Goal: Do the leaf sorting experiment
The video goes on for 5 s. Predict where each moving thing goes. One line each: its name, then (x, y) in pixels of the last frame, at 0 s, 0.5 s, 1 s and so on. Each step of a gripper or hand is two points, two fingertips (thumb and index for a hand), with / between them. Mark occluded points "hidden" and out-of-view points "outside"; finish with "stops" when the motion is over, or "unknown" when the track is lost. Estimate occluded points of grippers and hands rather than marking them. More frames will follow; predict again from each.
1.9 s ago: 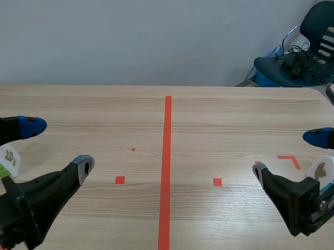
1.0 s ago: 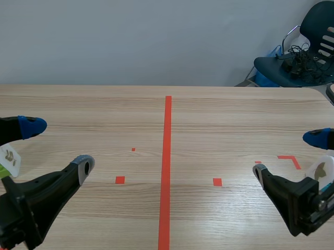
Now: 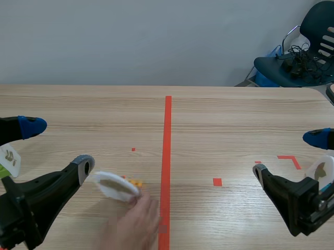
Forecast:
white card with ginkgo leaf: (118, 186) (131, 177) (143, 167) (146, 165) (146, 165) (144, 164) (169, 145) (255, 146) (297, 165) (302, 172) (305, 174)
robot's right gripper: (254, 163)/(302, 135) (254, 161)/(302, 133) (230, 143)/(276, 114) (162, 171)/(200, 144) (127, 184)/(163, 158) (145, 171)/(148, 169) (163, 133)/(167, 131) (267, 156)/(271, 155) (300, 171)/(304, 171) (309, 167)/(323, 169) (295, 102)/outside

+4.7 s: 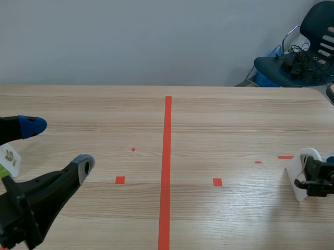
white card with ginkgo leaf: (305, 174) (305, 174) (305, 174) (305, 174) (305, 174) (305, 174) (305, 174) (305, 174) hidden hidden (318, 175)
white card with maple leaf: hidden hidden (153, 184) (153, 184) (153, 184) (153, 184) (151, 187) (158, 172) (221, 156) (280, 158) (299, 167)
robot's left gripper: (46, 127)/(88, 155) (46, 127)/(88, 155) (46, 126)/(88, 155) (46, 127)/(88, 155) (46, 126)/(88, 155) (46, 121)/(88, 149) stops
robot's right gripper: (309, 152)/(332, 154) (286, 83)/outside (252, 104)/(310, 83) (222, 128)/(274, 106) (168, 178)/(206, 149) (137, 203)/(168, 168) (132, 197)/(149, 177) (142, 185)/(144, 183) (211, 143)/(214, 142) (278, 152)/(281, 151) (311, 158)/(314, 158)

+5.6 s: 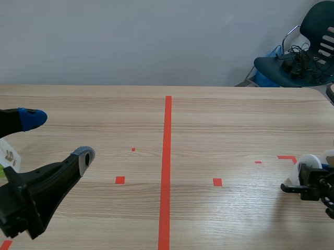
white card with green lobed leaf: hidden hidden hidden (161, 174) (159, 166) (158, 161) (158, 161) (158, 161) (158, 161) (136, 151) (108, 140)
human hand: outside outside outside (147, 180)/(178, 172) (138, 176)/(178, 172) outside outside outside outside outside outside
robot's left gripper: (46, 119)/(88, 148) (46, 119)/(88, 147) (46, 119)/(88, 147) (46, 119)/(88, 147) (46, 119)/(88, 147) (50, 126)/(91, 156) (97, 148)/(129, 168) (146, 145)/(174, 172) (156, 152)/(169, 163) (163, 156)/(163, 157) (106, 131)/(107, 131)
robot's right gripper: (304, 161)/(316, 162) (293, 111)/(330, 106) (231, 119)/(279, 98) (223, 130)/(273, 106) stops

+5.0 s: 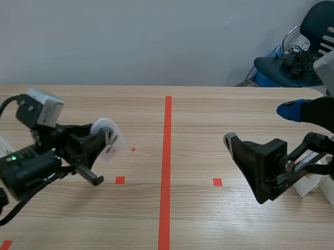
white card with green lobed leaf: (108, 140) (40, 160) (22, 159) (19, 160) (17, 161) stops
robot's left gripper: (106, 131)/(107, 131) (37, 151)/(38, 151) (18, 150)/(20, 150) (5, 154)/(19, 151) outside/(24, 96) (59, 88)/(101, 113) (65, 99)/(105, 128) (65, 99)/(105, 128) (64, 100)/(105, 129) (64, 100)/(105, 129) (64, 97)/(105, 126)
robot's right gripper: (224, 132)/(275, 107) (224, 132)/(275, 107) (224, 132)/(275, 107) (224, 132)/(275, 107) (224, 132)/(275, 107) (224, 132)/(275, 108) (224, 132)/(275, 107) (224, 129)/(275, 105) (195, 151)/(235, 131) (130, 182)/(165, 154) (134, 177)/(152, 164)

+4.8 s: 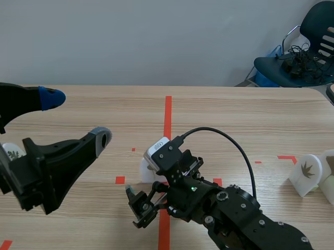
white card with maple leaf: (306, 176) (306, 176) (306, 176) hidden hidden (324, 179) stops
white card with small round leaf: (154, 169) (147, 173) (189, 144) (265, 161) (289, 168) (302, 172) (299, 175) stops
large white card with branching leaf: hidden hidden hidden hidden hidden hidden (71, 227) (139, 178) (145, 170) stops
human hand: outside outside outside outside outside outside (51, 219)/(114, 210) (114, 184)/(168, 178) (120, 195)/(177, 190) outside outside
robot's left gripper: (64, 100)/(105, 128) (64, 97)/(105, 126) (64, 97)/(105, 126) (64, 97)/(105, 126) (64, 97)/(105, 126) (64, 97)/(105, 126) (64, 97)/(105, 126) (64, 97)/(104, 126) (65, 100)/(105, 129) (54, 142)/(87, 170) (100, 168)/(122, 198)
robot's right gripper: (127, 182)/(157, 158) (143, 172)/(146, 169) (181, 130)/(185, 128) (265, 155)/(270, 154) (294, 163)/(298, 163) (297, 164)/(314, 165) (282, 97)/(330, 90) (236, 102)/(296, 74) (233, 119)/(293, 89) stops

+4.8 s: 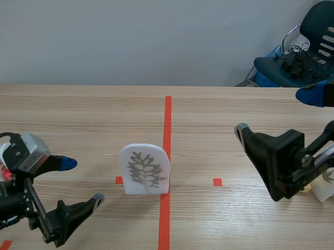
white card with green lobed leaf: (15, 162) (15, 162) (15, 162) (15, 162) (15, 162) hidden hidden (6, 168) (6, 168) hidden (6, 168)
large white card with branching leaf: (145, 169) (145, 169) (144, 170) (113, 158) (46, 146) (20, 152) (19, 153) stops
white card with fern leaf: hidden hidden hidden hidden hidden hidden hidden hidden (122, 205) (145, 194) (145, 194)
human hand: outside outside outside outside outside outside outside outside (104, 217)/(147, 209) (131, 209)/(168, 202) outside
robot's left gripper: (75, 166)/(100, 194) (136, 162)/(160, 192) (146, 176)/(150, 180) (134, 151)/(135, 151) (57, 150)/(58, 150) (27, 154)/(28, 154) (19, 151)/(31, 150) outside/(9, 73) (42, 77)/(79, 103) (47, 84)/(82, 112) (80, 157)/(107, 191)

